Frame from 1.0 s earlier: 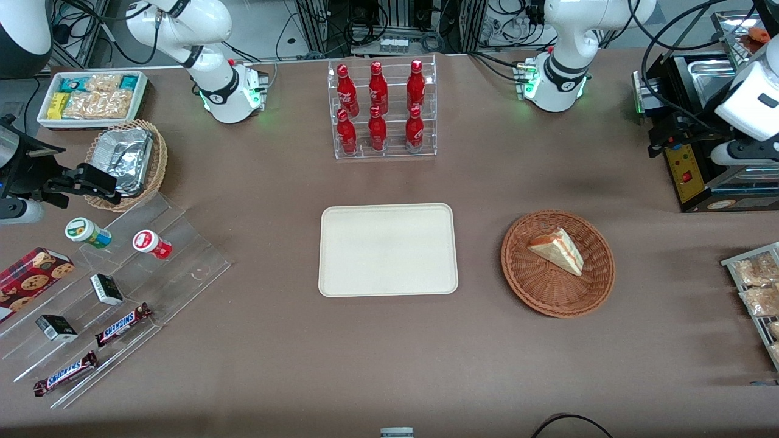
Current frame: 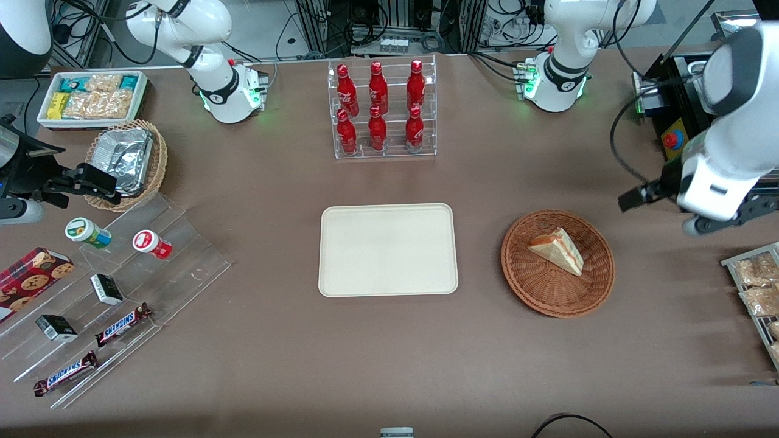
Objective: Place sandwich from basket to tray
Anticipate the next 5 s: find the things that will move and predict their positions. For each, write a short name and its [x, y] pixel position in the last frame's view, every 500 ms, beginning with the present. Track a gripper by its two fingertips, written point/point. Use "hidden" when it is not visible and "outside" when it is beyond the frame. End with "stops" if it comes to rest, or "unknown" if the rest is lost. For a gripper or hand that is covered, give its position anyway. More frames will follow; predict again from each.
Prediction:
triangular sandwich: [557, 251] [557, 251] [557, 251] [557, 251] [558, 251] [559, 253] [535, 251] [502, 249] [470, 246] [431, 247] [403, 244]
gripper: [623, 206]/[665, 192] [598, 252]/[625, 227] [562, 259]/[580, 232] [553, 255]/[569, 229] [552, 252]/[568, 226] [556, 245]/[561, 237] [573, 234]/[576, 230] [538, 217]/[543, 214] [463, 215]/[469, 214] [422, 222]/[427, 222] [400, 223]/[405, 223]

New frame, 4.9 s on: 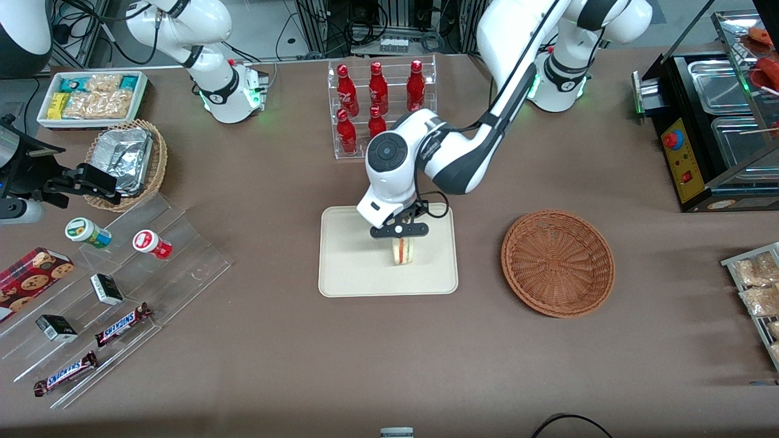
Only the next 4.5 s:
gripper: [401, 220]/[405, 220] [405, 228]/[410, 228] [404, 229]/[412, 229] [390, 224]/[424, 220] [444, 204]/[486, 193] [522, 196]/[568, 186] [621, 187]/[670, 181] [646, 180]/[697, 177] [659, 179]/[710, 178] [677, 180]/[730, 180]

